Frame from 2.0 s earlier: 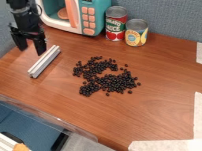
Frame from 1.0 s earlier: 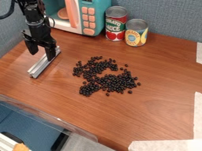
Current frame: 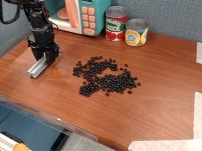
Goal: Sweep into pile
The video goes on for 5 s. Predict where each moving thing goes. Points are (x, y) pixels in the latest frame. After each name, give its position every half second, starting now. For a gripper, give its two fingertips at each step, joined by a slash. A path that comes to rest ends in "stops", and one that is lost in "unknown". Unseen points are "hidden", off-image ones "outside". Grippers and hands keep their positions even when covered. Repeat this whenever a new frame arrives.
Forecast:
silver metal bar: (44, 62) (47, 62) (63, 64) (83, 68) (100, 71) (111, 74) (113, 70) (92, 50) (86, 48) (102, 51) (121, 57)
black beans: (105, 77) (105, 77) (105, 77) (108, 78) (113, 82) (120, 85) (123, 85) stops
black robot gripper: (39, 61)/(50, 65) (42, 60)/(51, 64) (58, 63)/(67, 67) (78, 66)/(88, 71) (95, 70)/(105, 74) (106, 72)/(116, 77) (109, 68)/(118, 73) (86, 48)/(96, 53) (80, 47)/(89, 51) (97, 50)/(104, 54) (116, 55)/(123, 61)

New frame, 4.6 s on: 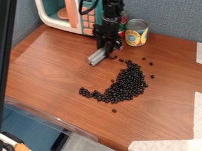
silver metal bar: (105, 51) (125, 58) (136, 61) (140, 58) (112, 47) (71, 64) (62, 79) (71, 87) (79, 89) (103, 84) (127, 79)
black beans: (123, 85) (123, 86) (125, 86) (127, 86) (127, 86) (127, 86) (127, 86) (127, 86) (128, 86) (135, 87) (142, 89)
black robot gripper: (100, 50)/(107, 55) (120, 56)/(127, 62) (132, 59)/(139, 66) (137, 55)/(143, 62) (108, 44)/(115, 49) (66, 62)/(75, 67) (56, 79)/(66, 84) (65, 87)/(76, 91) (74, 90)/(86, 93) (98, 85)/(109, 88) (122, 81)/(133, 83)

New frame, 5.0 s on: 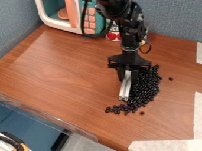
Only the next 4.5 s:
silver metal bar: (127, 79) (126, 86) (101, 92) (89, 100) (95, 108) (111, 111) (120, 105) (125, 97) (107, 81) (95, 67)
black robot gripper: (122, 81)/(133, 83) (120, 87)/(132, 89) (95, 93)/(107, 96) (84, 101)/(95, 103) (89, 109)/(102, 110) (105, 112)/(118, 111) (113, 106)/(126, 104) (118, 99)/(131, 95) (102, 82)/(113, 82) (88, 67)/(98, 70)

